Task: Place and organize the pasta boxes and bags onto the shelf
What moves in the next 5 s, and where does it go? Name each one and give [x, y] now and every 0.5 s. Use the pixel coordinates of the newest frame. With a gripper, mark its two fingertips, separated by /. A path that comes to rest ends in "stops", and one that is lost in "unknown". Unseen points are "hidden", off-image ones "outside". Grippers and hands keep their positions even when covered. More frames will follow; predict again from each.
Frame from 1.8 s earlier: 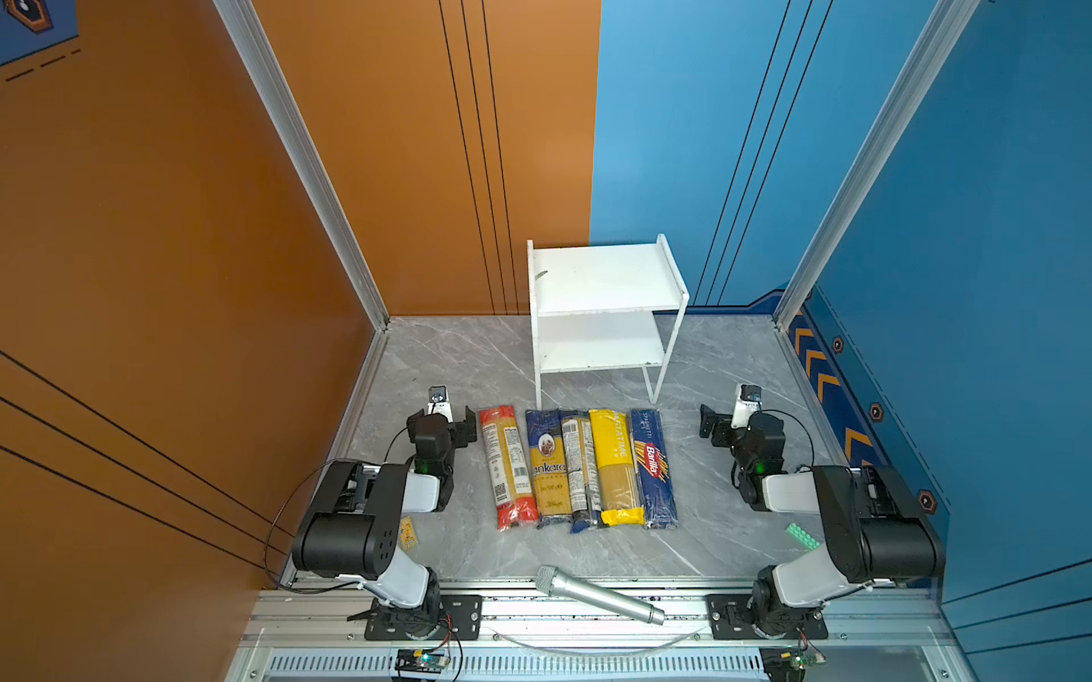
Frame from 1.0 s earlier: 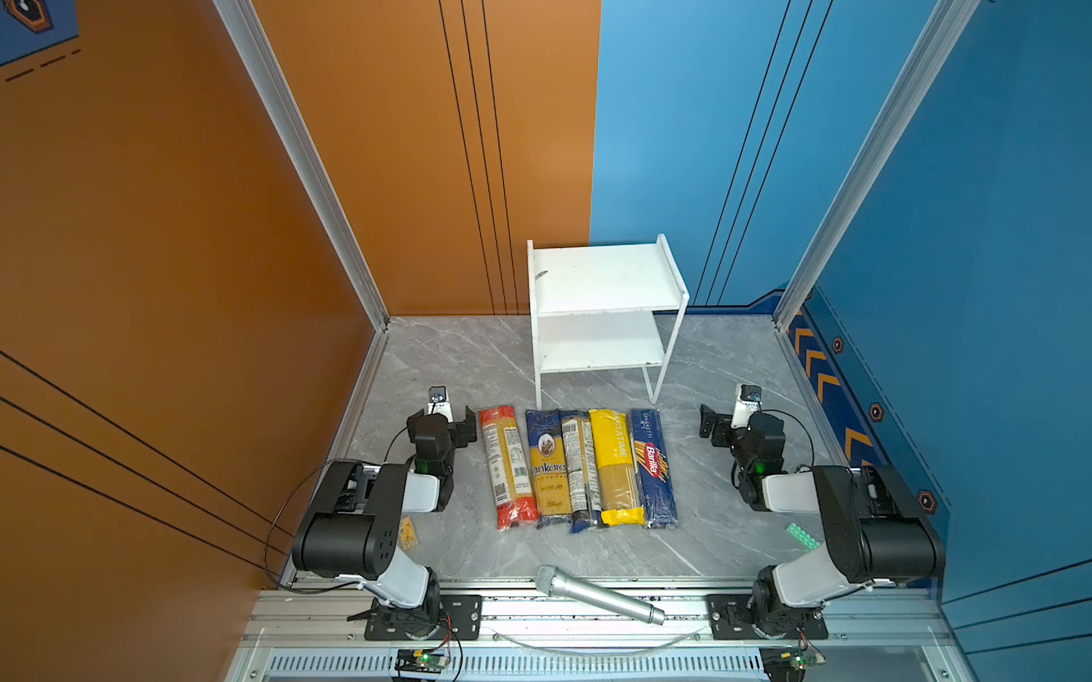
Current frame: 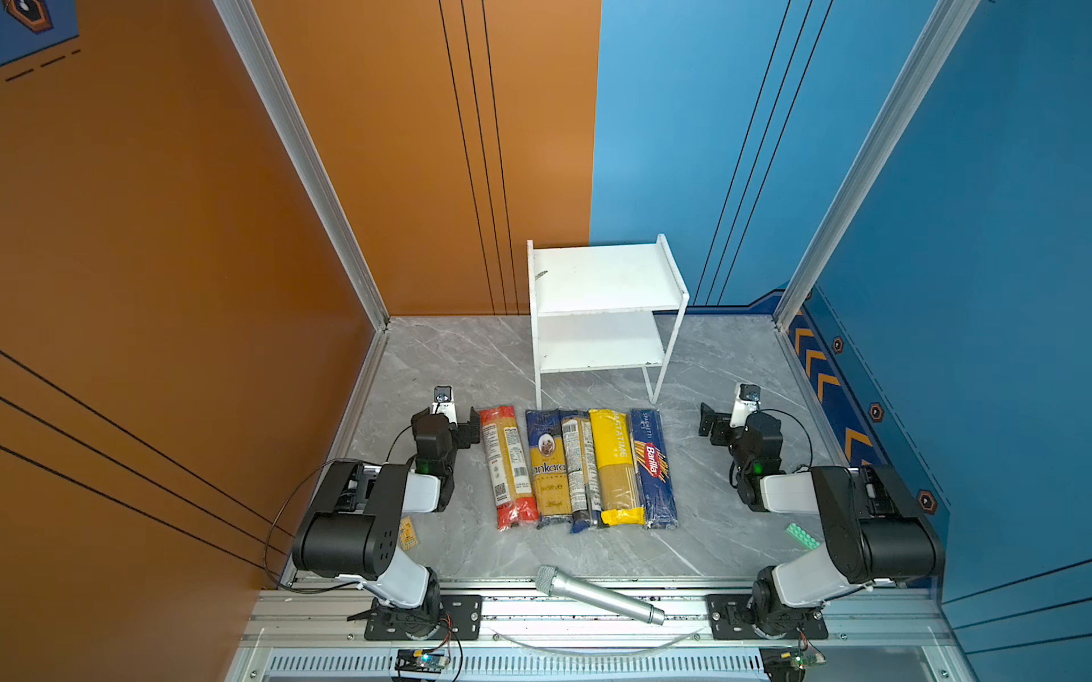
robot's left gripper: [431, 409]/[472, 409] [431, 409]/[472, 409] [435, 408]/[470, 408] [432, 408]/[473, 408] [440, 392]/[484, 396] [488, 414]/[530, 423] [495, 460]/[537, 463] [488, 479]/[530, 474] [489, 493]/[532, 485] [490, 491]/[531, 485] [480, 504]/[514, 496]
robot's right gripper: [705, 406]/[746, 408] [705, 405]/[747, 408] [705, 405]/[747, 408] [705, 405]/[747, 408] [715, 381]/[759, 383] [673, 400]/[714, 395] [647, 421]/[686, 414] [641, 425]/[679, 418] stops

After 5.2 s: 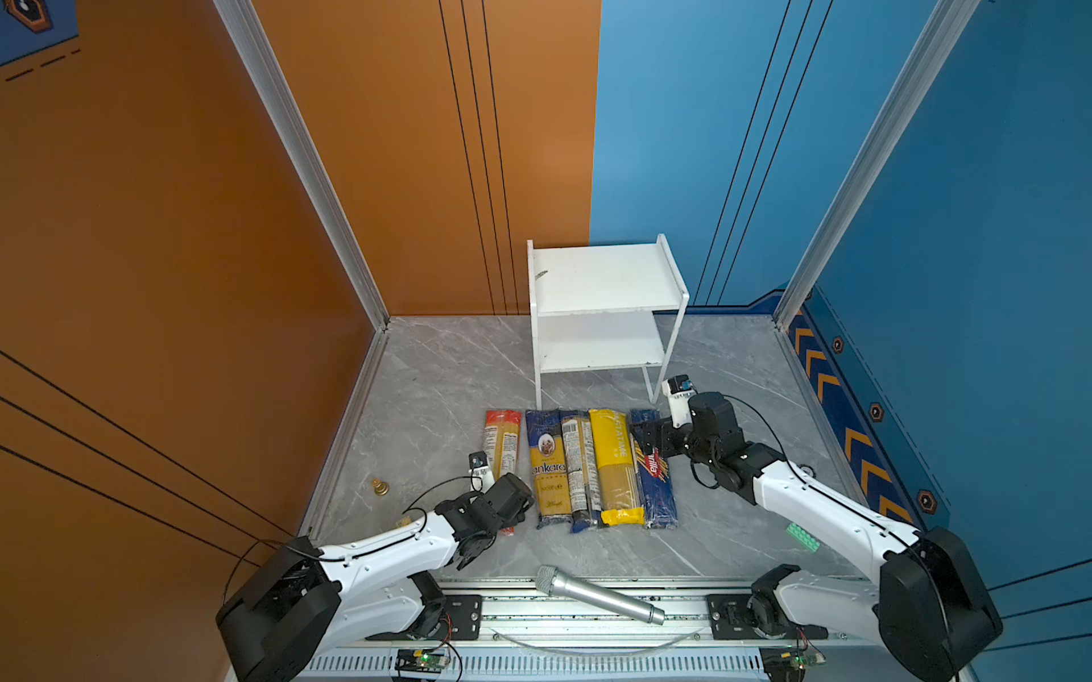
red spaghetti bag: [500, 471] [500, 471] [502, 465] [499, 455] [497, 435] [502, 396] [510, 354] [510, 345] [519, 317] [565, 264] [573, 249]
white two-tier shelf: [604, 317] [604, 317] [604, 317] [604, 317] [604, 317] [608, 316] [615, 315] [626, 314] stops
robot's left gripper: [477, 506]/[514, 497] [483, 502]/[510, 497] [494, 492]/[505, 490] [493, 492]/[504, 489] [489, 477]/[501, 474] [493, 416]/[506, 415] [512, 374]/[525, 374] [492, 367]/[506, 367] [513, 349]/[527, 349] [556, 295]/[570, 294] [592, 271]/[605, 269]

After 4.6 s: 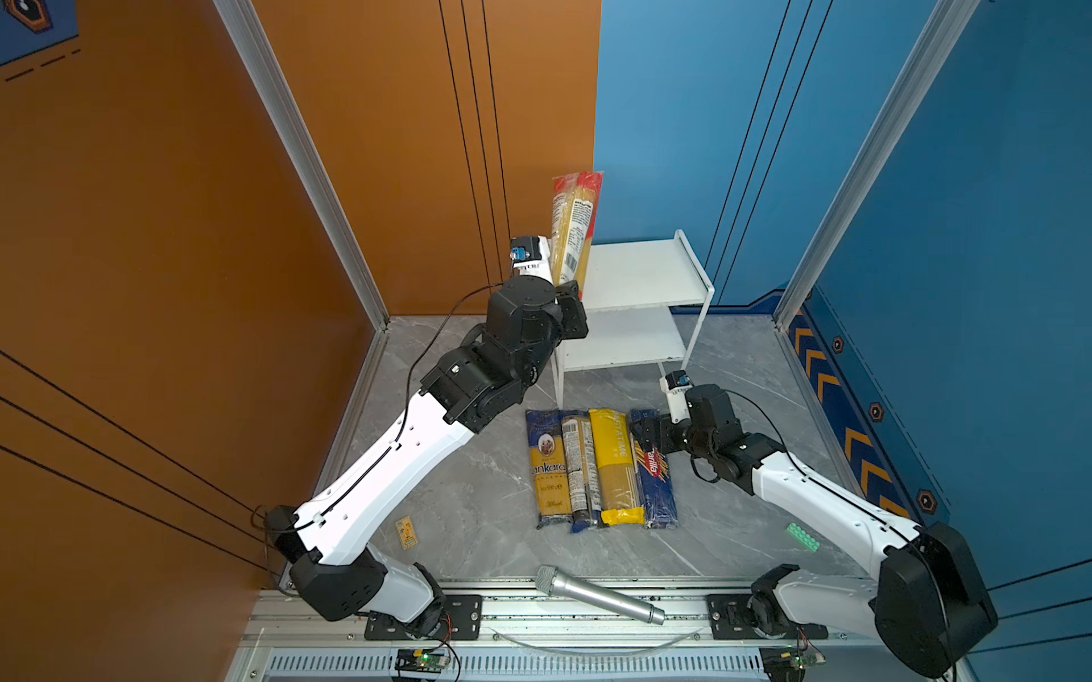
red spaghetti bag: [570, 252] [573, 249] [577, 245] [582, 249] [584, 257] [584, 273] stops
robot's left gripper: [563, 286]/[577, 284] [594, 273]/[607, 271] [584, 274]/[597, 271] [583, 279]/[595, 275] [586, 287]/[598, 283] [579, 288]/[599, 281] [566, 295]/[610, 278] [563, 290]/[610, 273] [525, 302]/[575, 289] [477, 402]/[524, 392] [446, 441]/[489, 428]
robot's right gripper: [633, 426]/[670, 418] [637, 428]/[675, 420] [639, 433]/[677, 425] [639, 433]/[677, 425] [639, 434]/[678, 426] [639, 434]/[677, 426] [639, 434]/[677, 426] [640, 433]/[678, 425] [636, 432]/[673, 425] [589, 453]/[625, 445] [540, 476]/[579, 462]

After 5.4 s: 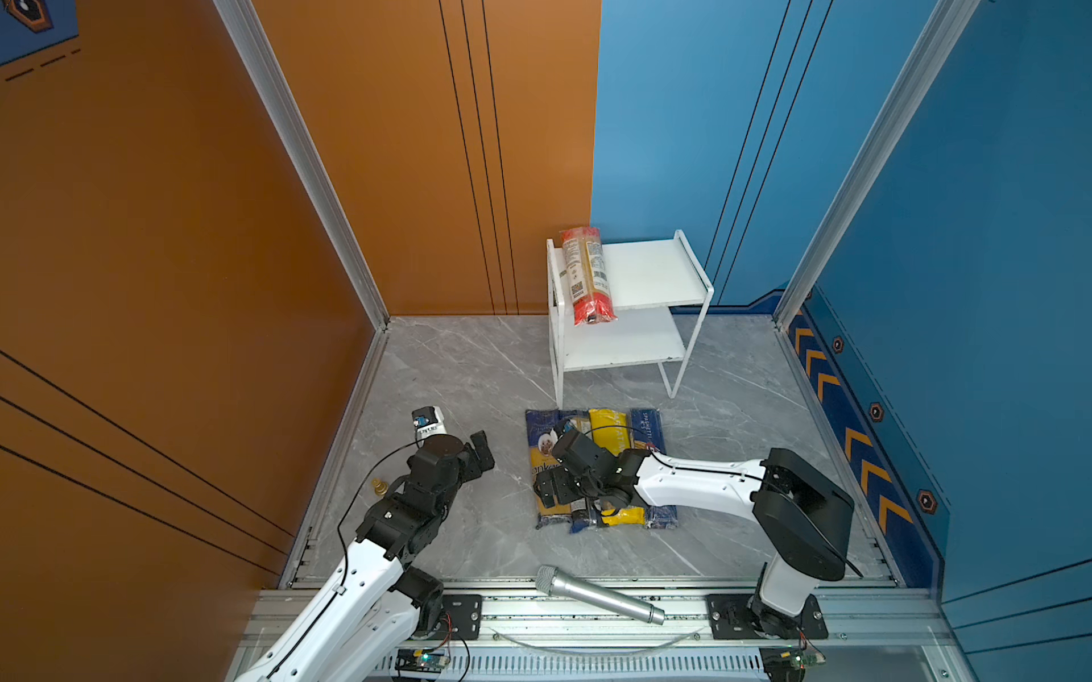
navy and gold spaghetti bag: [548, 467] [548, 467] [548, 467] [544, 467] [544, 467] [545, 465] [546, 464] [548, 464] [563, 460] [582, 455] [594, 454]
robot's right gripper: [537, 488]/[576, 474] [532, 490]/[571, 476] [527, 490]/[566, 479] [527, 490]/[562, 480] [536, 489]/[559, 482] [539, 487]/[557, 481] [541, 486]/[556, 480] [549, 481]/[561, 476] [557, 479]/[567, 475] [585, 468]/[594, 462] [613, 460]/[622, 455]

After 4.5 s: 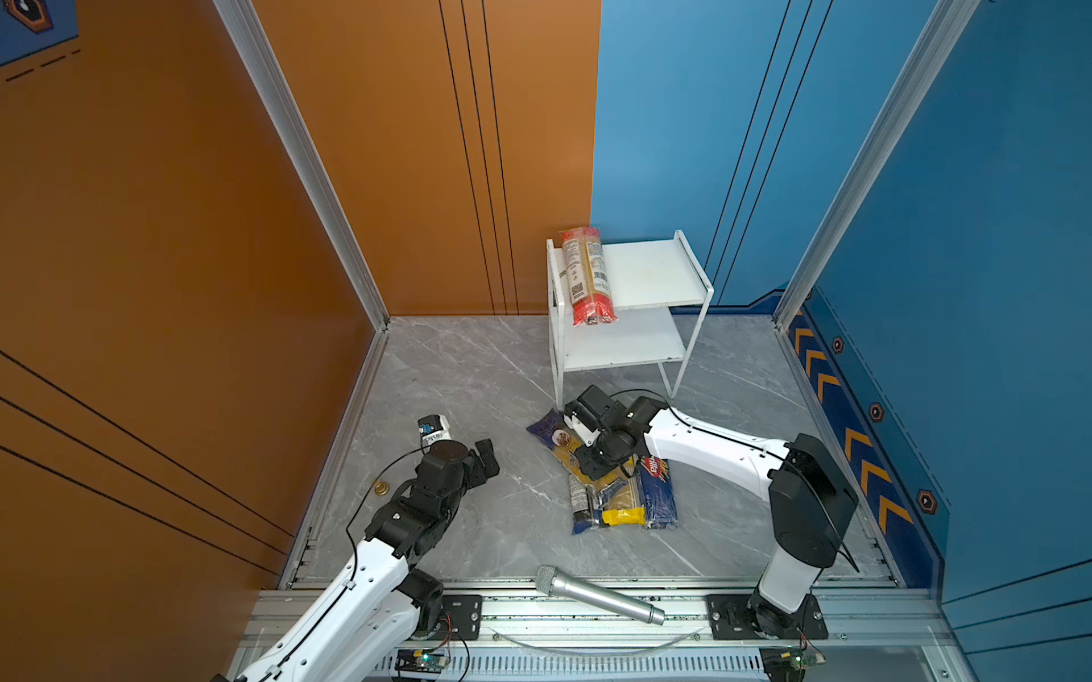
navy and gold spaghetti bag: [582, 455] [594, 454] [606, 454] [605, 455] [606, 457] [616, 452] [630, 428] [676, 393] [700, 330] [645, 266] [642, 251]
robot's right gripper: [585, 468]/[594, 462] [613, 460]/[622, 455] [607, 477]/[624, 467] [604, 491]/[631, 474] [611, 487]/[626, 477] [621, 483]/[636, 475] [631, 459]/[646, 452] [680, 436]/[698, 432] [699, 363]/[719, 362] [639, 304]/[658, 303] [638, 286]/[656, 284]

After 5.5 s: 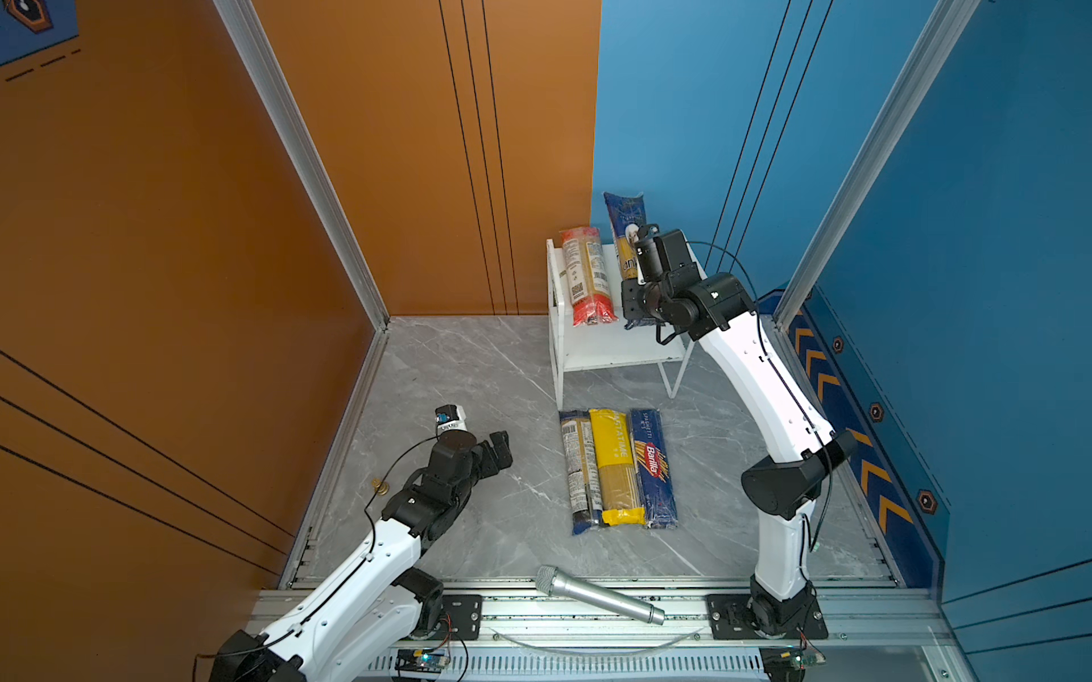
robot's right gripper: [630, 292]/[647, 290] [631, 289]/[648, 287] [630, 284]/[653, 283] [623, 278]/[659, 277] [650, 281]/[694, 274] [641, 404]/[681, 394] [587, 474]/[625, 461] [573, 494]/[611, 483] [567, 504]/[603, 495] [567, 503]/[597, 495] [573, 496]/[588, 492]

